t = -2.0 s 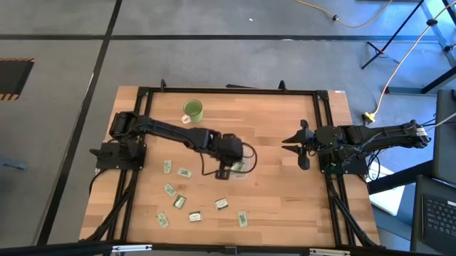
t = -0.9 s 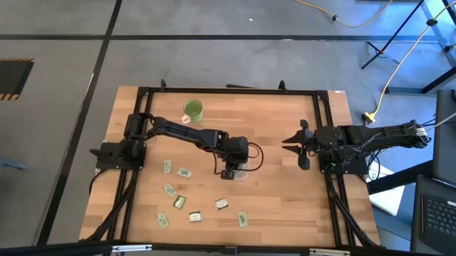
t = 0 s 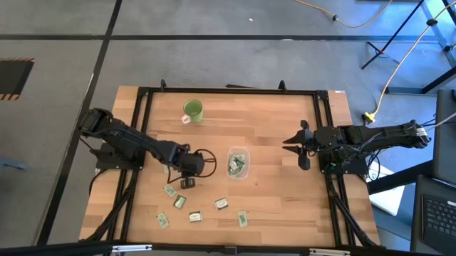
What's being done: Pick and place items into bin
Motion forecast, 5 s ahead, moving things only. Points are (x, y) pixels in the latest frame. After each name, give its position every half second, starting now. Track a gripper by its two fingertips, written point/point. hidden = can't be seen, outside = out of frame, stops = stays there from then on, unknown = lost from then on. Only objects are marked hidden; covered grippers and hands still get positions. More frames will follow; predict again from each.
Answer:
robot's left gripper: (193, 168)/(193, 172) (192, 172)/(193, 175) (191, 173)/(192, 175) (192, 174)/(192, 175) (208, 173)/(208, 173) (235, 160)/(235, 160) (242, 167)/(242, 167) (239, 163)/(238, 166) (209, 147)/(209, 151) (177, 161)/(178, 164) (170, 168)/(171, 169)

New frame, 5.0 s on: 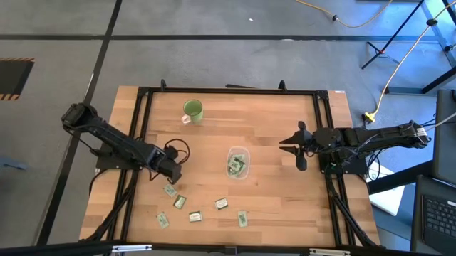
robot's left gripper: (170, 168)/(171, 169) (167, 170)/(169, 171) (172, 171)/(172, 171) (192, 169)/(192, 169) (231, 162)/(231, 162) (237, 166)/(237, 167) (231, 164)/(231, 167) (192, 179)/(194, 182) (173, 187)/(175, 189) (173, 189)/(174, 191) (175, 193)/(177, 195)

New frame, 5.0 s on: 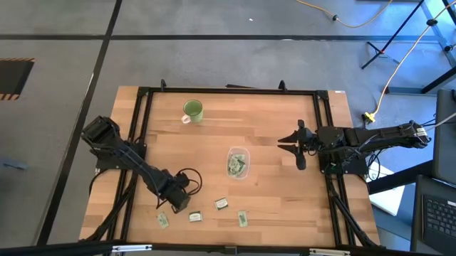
robot's left gripper: (175, 193)/(177, 195) (174, 194)/(175, 197) (176, 192)/(177, 195) (173, 189)/(174, 192) (171, 189)/(172, 190) (180, 190)/(180, 191) (227, 172)/(227, 172) (241, 168)/(241, 168) (237, 163)/(237, 166) (225, 180)/(224, 184) (227, 197)/(226, 201)

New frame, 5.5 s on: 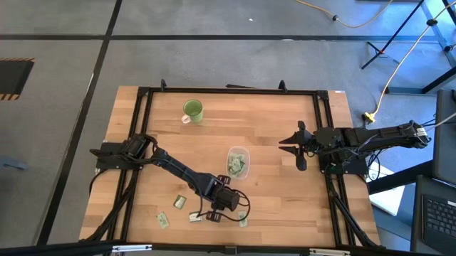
robot's left gripper: (225, 201)/(224, 204) (224, 201)/(224, 202) (231, 190)/(231, 190) (242, 163)/(242, 163) (240, 160)/(240, 162) (227, 164)/(227, 169) (193, 189)/(195, 193) (193, 203)/(196, 207) (201, 212)/(203, 216) (198, 211)/(199, 216) (198, 214)/(198, 214)

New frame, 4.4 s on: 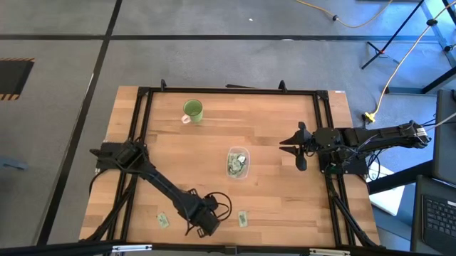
robot's left gripper: (199, 212)/(201, 216) (197, 213)/(198, 214) (210, 204)/(210, 204) (244, 165)/(244, 165) (244, 158)/(244, 159) (237, 150)/(237, 154) (217, 149)/(218, 153) (202, 136)/(203, 140) (203, 136)/(204, 140) (204, 140)/(205, 143) (204, 142)/(205, 146)
robot's right gripper: (279, 148)/(280, 144) (279, 148)/(280, 144) (279, 148)/(280, 144) (279, 148)/(280, 144) (280, 149)/(280, 144) (280, 150)/(280, 145) (280, 153)/(280, 148) (280, 147)/(280, 143) (277, 144)/(277, 139) (264, 171)/(262, 165) (247, 198)/(245, 194)

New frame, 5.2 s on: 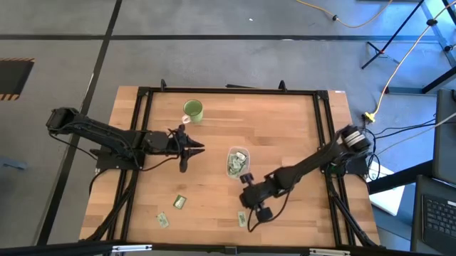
small green packet: (242, 219) (242, 219) (242, 219) (241, 220) hidden hidden hidden hidden hidden hidden (239, 161)
robot's left gripper: (205, 146)/(205, 149) (204, 147)/(204, 150) (204, 147)/(204, 150) (204, 147)/(204, 150) (204, 147)/(204, 150) (204, 147)/(204, 151) (203, 149)/(203, 152) (203, 149)/(203, 152) (203, 151)/(203, 155) (201, 167)/(199, 173) (191, 190)/(188, 195)
robot's right gripper: (244, 205)/(242, 201) (241, 216)/(239, 211) (242, 214)/(240, 210) (242, 213)/(241, 211) (244, 208)/(244, 208) (238, 166)/(238, 166) (239, 157)/(239, 157) (239, 159)/(239, 158) (237, 158)/(238, 151) (254, 158)/(254, 150) (258, 151)/(258, 144)

